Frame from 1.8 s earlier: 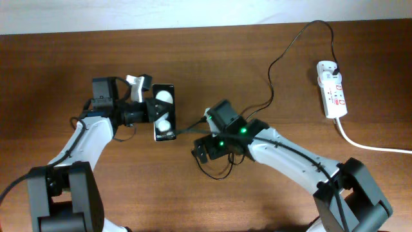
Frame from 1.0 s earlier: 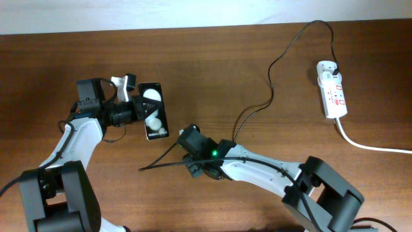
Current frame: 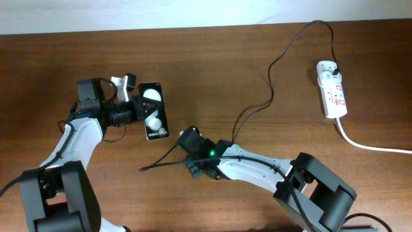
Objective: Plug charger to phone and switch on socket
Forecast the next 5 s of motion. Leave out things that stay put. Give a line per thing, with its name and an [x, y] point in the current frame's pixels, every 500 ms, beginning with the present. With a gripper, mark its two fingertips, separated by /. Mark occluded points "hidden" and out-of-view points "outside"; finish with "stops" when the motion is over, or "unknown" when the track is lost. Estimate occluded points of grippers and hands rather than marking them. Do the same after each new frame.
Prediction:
black Galaxy phone: [153, 111] [154, 109] [154, 108] [148, 107] [150, 112] [157, 109] [160, 106] [163, 106] [169, 105] stops
black charger cable: [272, 99] [272, 98] [272, 97] [267, 99] [265, 101] [263, 101] stops
robot's left gripper: [159, 104]/[160, 104] [160, 104]/[160, 104] [160, 100]/[161, 100] [152, 98]/[152, 98] [156, 104]/[156, 104] [166, 100]/[166, 100] [166, 98]/[166, 98] [173, 99]/[173, 98] stops
robot's right gripper: [192, 162]/[199, 158] [196, 160]/[196, 160] [196, 161]/[196, 160] [187, 165]/[188, 165] [185, 166]/[185, 166] [182, 163]/[182, 163] [177, 153]/[177, 153] [178, 147]/[178, 147] stops

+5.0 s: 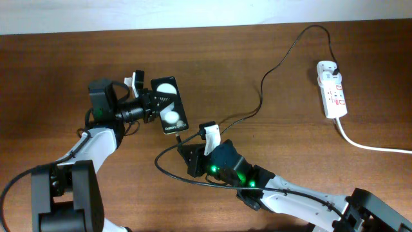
black Galaxy phone: [169, 105] [169, 105] [169, 104] [167, 103] [166, 101] [167, 103] [166, 111] [165, 117] [164, 123] [163, 128] [163, 129]
black charger cable: [261, 99] [261, 99] [261, 99] [261, 99] [261, 98] [259, 98] [260, 99] [260, 102] [261, 106] stops
robot's left gripper: [176, 98]/[176, 97] [175, 97]/[176, 97] [175, 97]/[175, 97] [174, 96]/[174, 96] [169, 92]/[169, 92] [175, 96]/[175, 96] [166, 108]/[167, 108] [166, 118]/[167, 117] [164, 121]/[165, 121] [164, 122]/[170, 120] [158, 123]/[176, 118]
robot's right gripper: [179, 148]/[179, 148] [178, 147]/[178, 147] [179, 143]/[180, 143] [179, 141]/[179, 141] [174, 136]/[174, 136] [161, 133]/[186, 125] [204, 137]/[232, 133] [218, 151]/[246, 148] stops

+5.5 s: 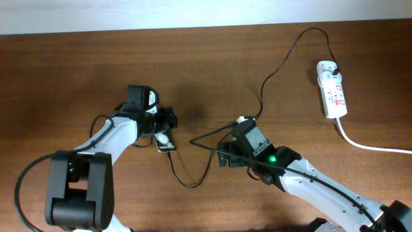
black Galaxy phone: [163, 129] [168, 128] [171, 128] stops
robot's left gripper: [157, 126]/[177, 119] [156, 125]/[179, 119] [161, 123]/[184, 116] [154, 122]/[178, 114] [129, 125]/[151, 112] stops
robot's right gripper: [219, 150]/[247, 147] [219, 150]/[247, 147] [219, 150]/[247, 147] [219, 150]/[247, 147] [219, 150]/[247, 147] [219, 150]/[247, 147] [219, 150]/[247, 147] [224, 132]/[255, 130] [316, 86]/[350, 99] [356, 86]/[384, 104] [345, 90]/[367, 110]

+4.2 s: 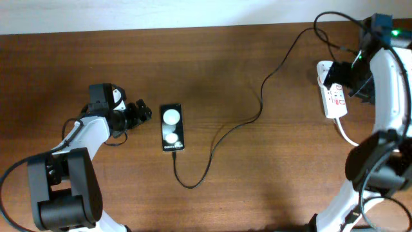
robot's right gripper: [329, 89]/[362, 101] [353, 81]/[379, 100] [344, 91]/[365, 111] [341, 85]/[360, 106] [340, 88]/[360, 108] [339, 88]/[359, 107] [332, 89]/[353, 109] [321, 99]/[346, 112] stops

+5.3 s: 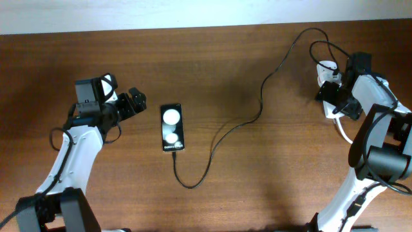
robot's left gripper: [121, 109]/[144, 97] [109, 128]/[135, 114] [134, 129]/[161, 122] [146, 126]/[174, 127] [150, 141]/[177, 149] [141, 153]/[170, 161] [126, 144]/[160, 151] [118, 145]/[152, 149] stops

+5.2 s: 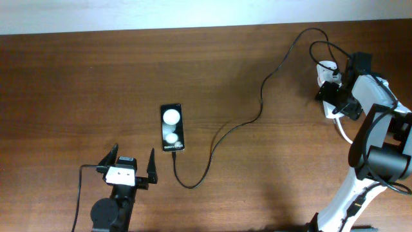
robot's right gripper: [320, 100]/[346, 114] [331, 84]/[359, 99] [332, 83]/[360, 98] [352, 62]/[384, 79] [378, 51]/outside [349, 97]/[384, 115] [293, 148]/[323, 156] [287, 145]/[315, 152] [284, 144]/[312, 150] [285, 149]/[313, 155] [290, 144]/[320, 147]

